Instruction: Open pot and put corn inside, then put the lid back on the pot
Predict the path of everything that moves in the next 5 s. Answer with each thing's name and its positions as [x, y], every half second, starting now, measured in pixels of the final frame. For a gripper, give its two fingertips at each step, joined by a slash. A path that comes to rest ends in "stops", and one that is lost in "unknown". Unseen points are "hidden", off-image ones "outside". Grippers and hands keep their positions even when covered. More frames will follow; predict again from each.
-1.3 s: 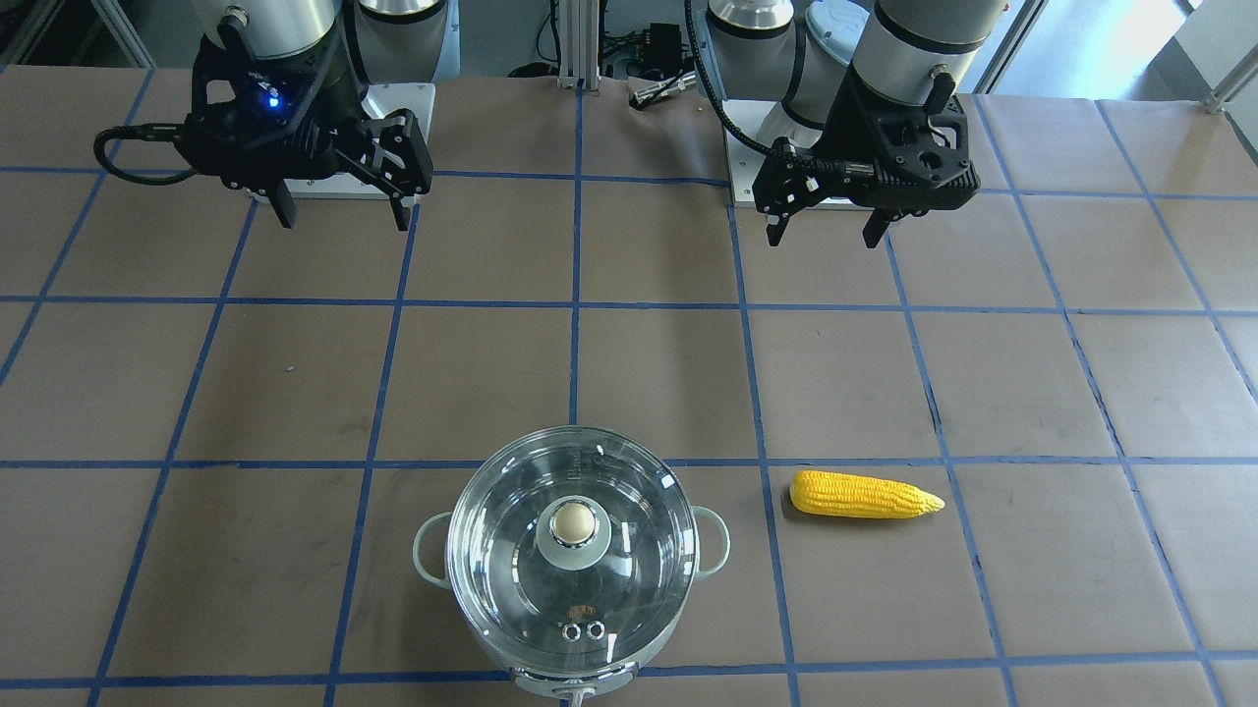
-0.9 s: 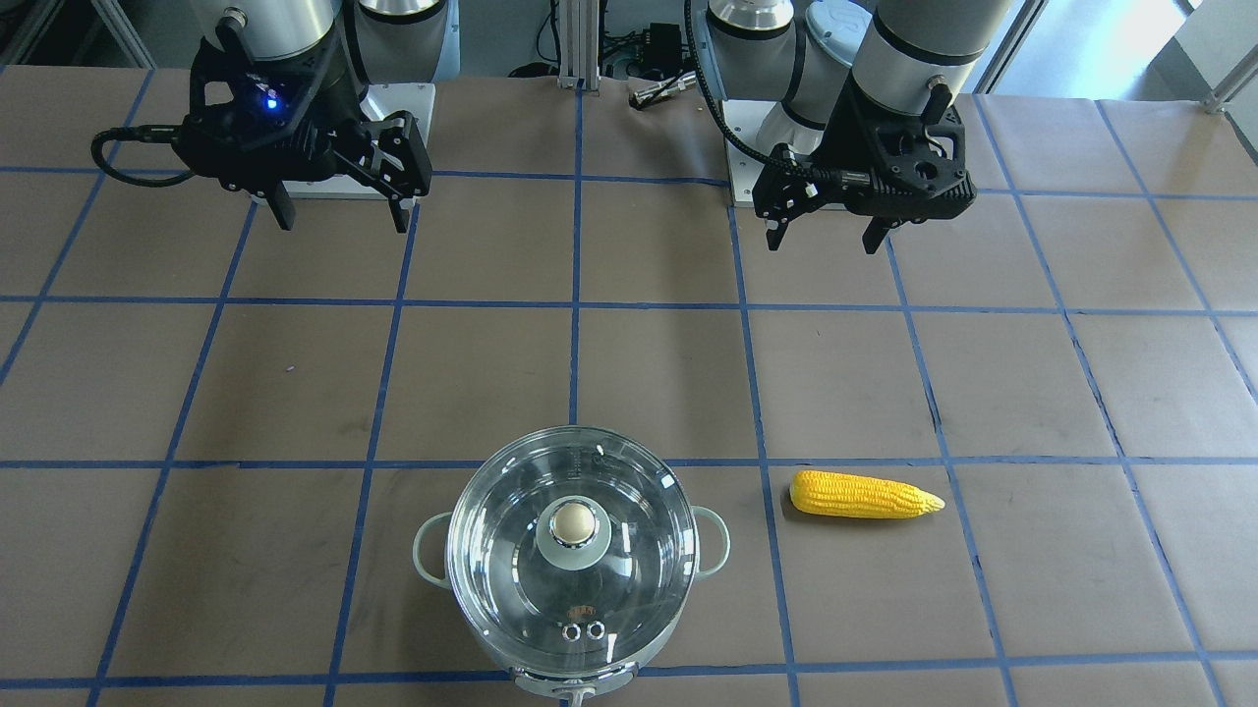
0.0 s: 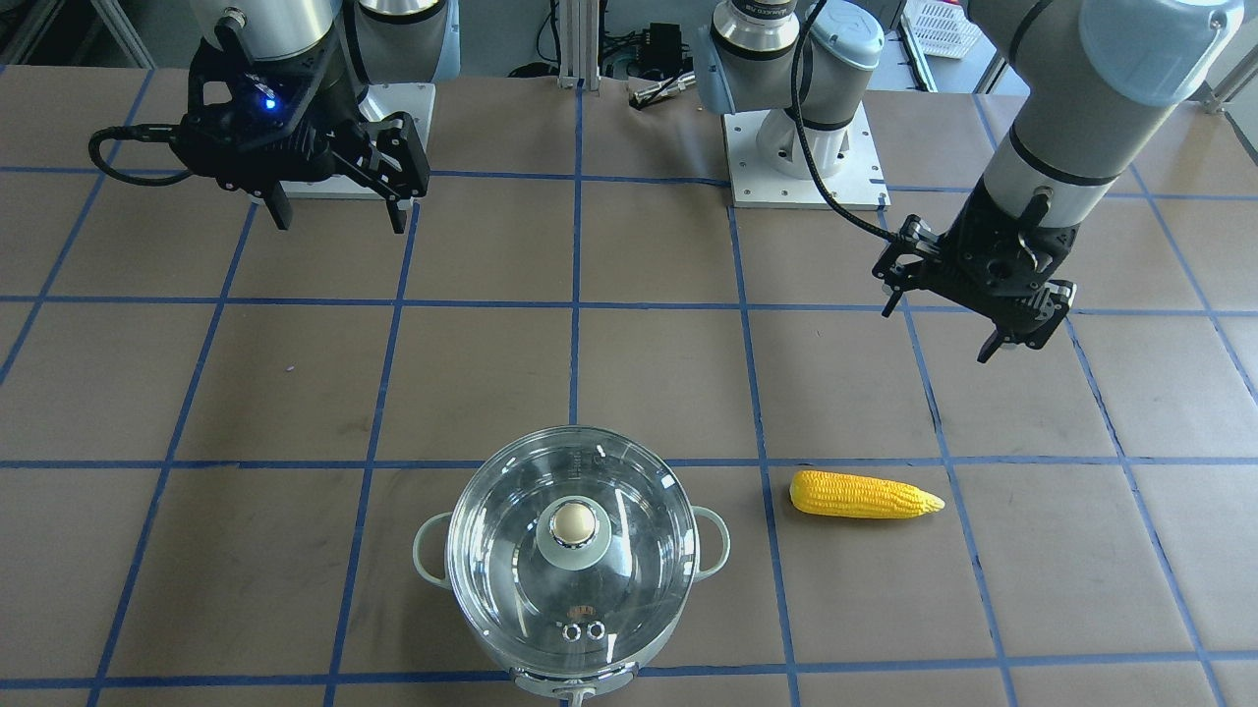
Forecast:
yellow corn cob: [865, 495] [865, 495] [865, 495] [865, 495] [865, 495] [865, 495] [865, 495] [881, 488] [899, 481] [914, 474] [922, 471]
robot's left gripper: [976, 353]/[889, 313] [958, 417]/[894, 354] [925, 480]/[892, 406] [900, 503]/[884, 430] [882, 508]/[872, 437] [876, 520]/[867, 450] [871, 526]/[862, 456] [867, 515]/[862, 471] [884, 507]/[880, 474] [919, 491]/[912, 462] [925, 487]/[918, 461]
robot's right gripper: [399, 236]/[293, 231] [406, 244]/[301, 241] [409, 251]/[304, 247] [419, 300]/[308, 292] [582, 431]/[488, 417] [620, 497]/[529, 486] [622, 519]/[536, 511] [604, 524]/[558, 521] [603, 523]/[557, 521] [604, 523]/[556, 521] [621, 524]/[541, 521]

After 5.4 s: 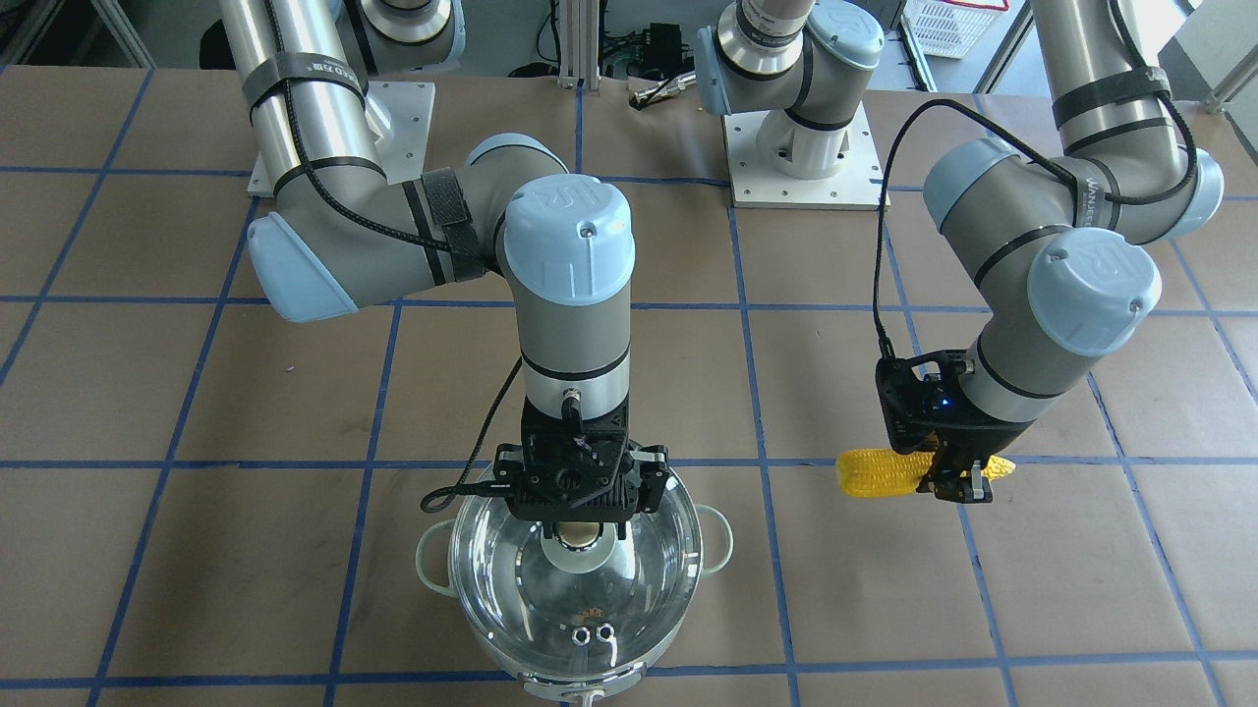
glass pot lid: [576, 550] [577, 551] [577, 552] [575, 551] [572, 550] [491, 461] [396, 358] [343, 295] stops
yellow corn cob: [922, 471] [920, 472] [917, 474] [914, 474] [910, 475] [830, 488] [736, 502] [644, 521] [590, 540] [581, 552] [572, 565]
robot's left gripper: [925, 487]/[918, 462] [924, 488]/[917, 462] [921, 488]/[914, 463] [916, 490]/[909, 465] [908, 490]/[902, 465] [865, 507]/[857, 481] [765, 529]/[758, 505] [644, 546]/[640, 523] [586, 570]/[585, 545] [585, 576]/[583, 552] [592, 586]/[580, 533]
robot's right gripper: [621, 537]/[550, 535] [614, 541]/[553, 540] [607, 543]/[550, 543] [603, 544]/[552, 543] [593, 528]/[538, 527] [490, 420]/[431, 419] [384, 312]/[323, 312] [366, 275]/[305, 277] stops

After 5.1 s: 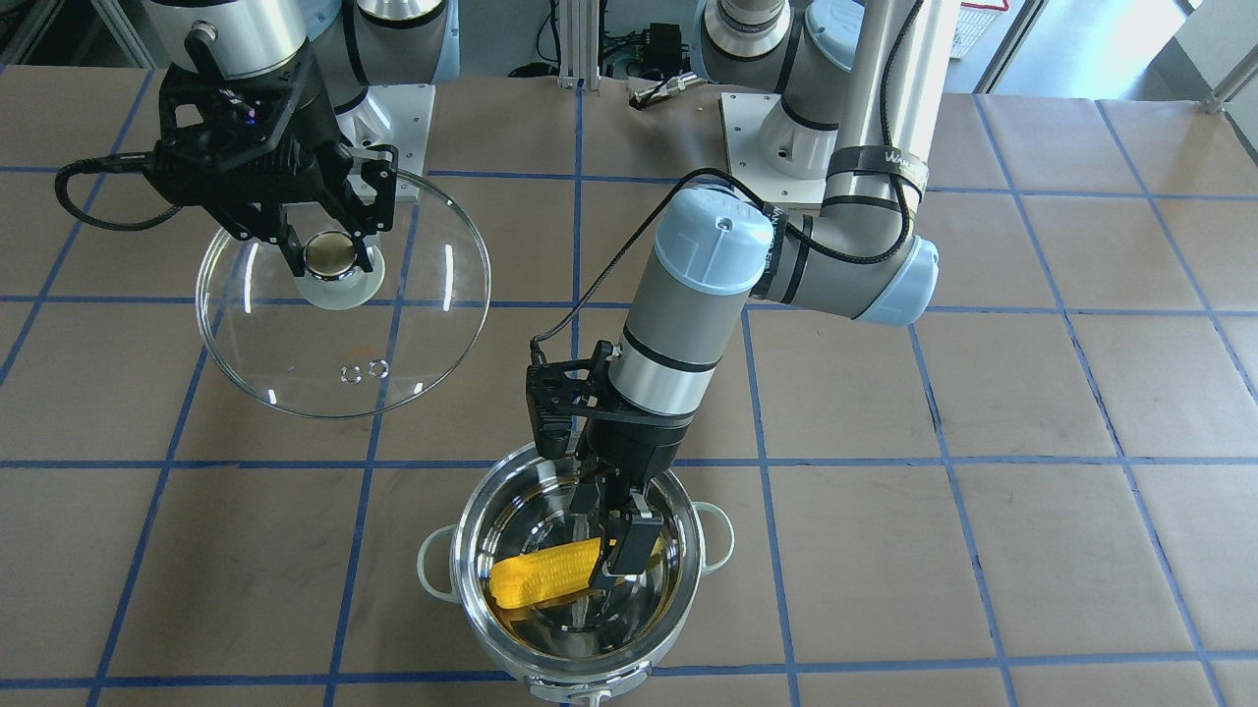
glass pot lid: [344, 291] [395, 353] [446, 416] [528, 493] [566, 533] [569, 541] [571, 544] [574, 548] stops
yellow corn cob: [570, 568] [567, 556] [565, 544] stops
robot's left gripper: [597, 585]/[580, 523] [671, 555]/[617, 483] [870, 476]/[774, 422] [896, 344]/[793, 321] [877, 295]/[786, 291] [867, 266]/[781, 269] [866, 265]/[781, 269] [867, 261]/[782, 265] [866, 261]/[782, 265] [868, 263]/[784, 268] [888, 263]/[803, 271]
robot's right gripper: [367, 270]/[307, 274] [369, 276]/[308, 280] [440, 366]/[379, 370] [565, 471]/[510, 471] [594, 513]/[541, 512] [597, 522]/[545, 521] [598, 524]/[545, 523] [599, 526]/[547, 525] [600, 524]/[548, 523] [604, 523]/[546, 522] [614, 521]/[536, 520]

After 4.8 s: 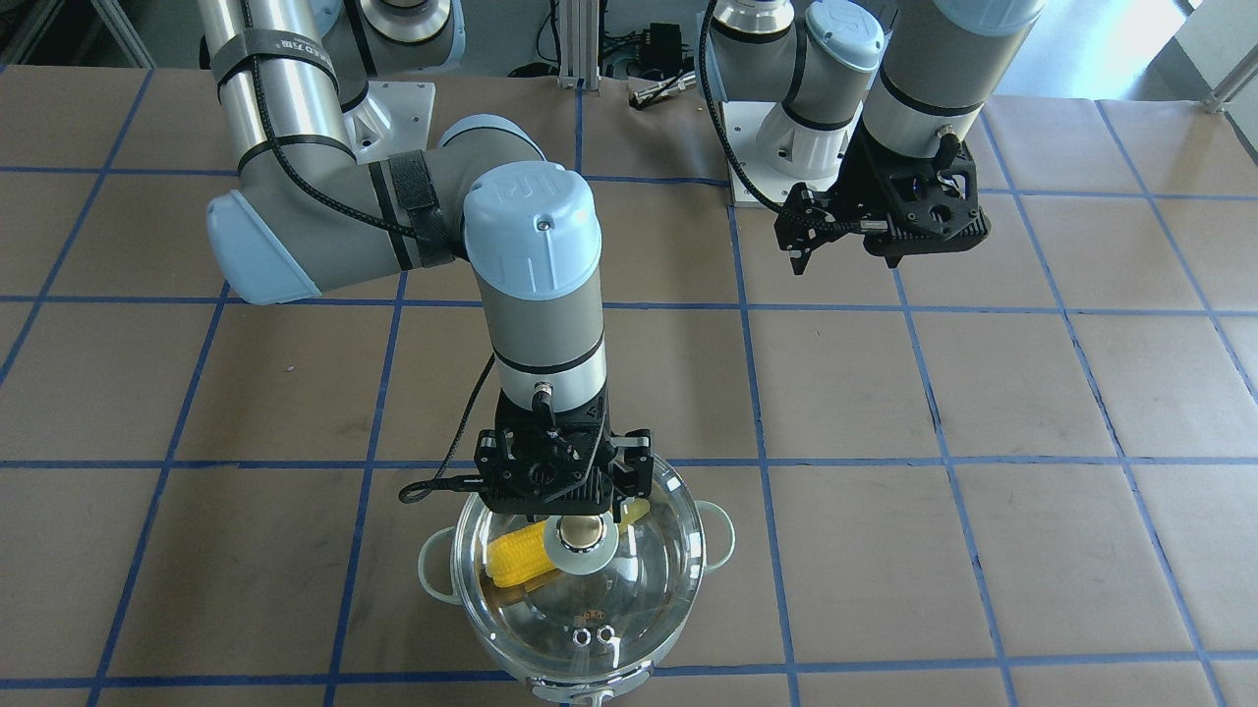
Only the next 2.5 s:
robot's right gripper: [614, 521]/[536, 520] [614, 521]/[536, 520] [593, 494]/[505, 495] [426, 380]/[318, 373] [379, 274]/[269, 266] [385, 251]/[277, 244]

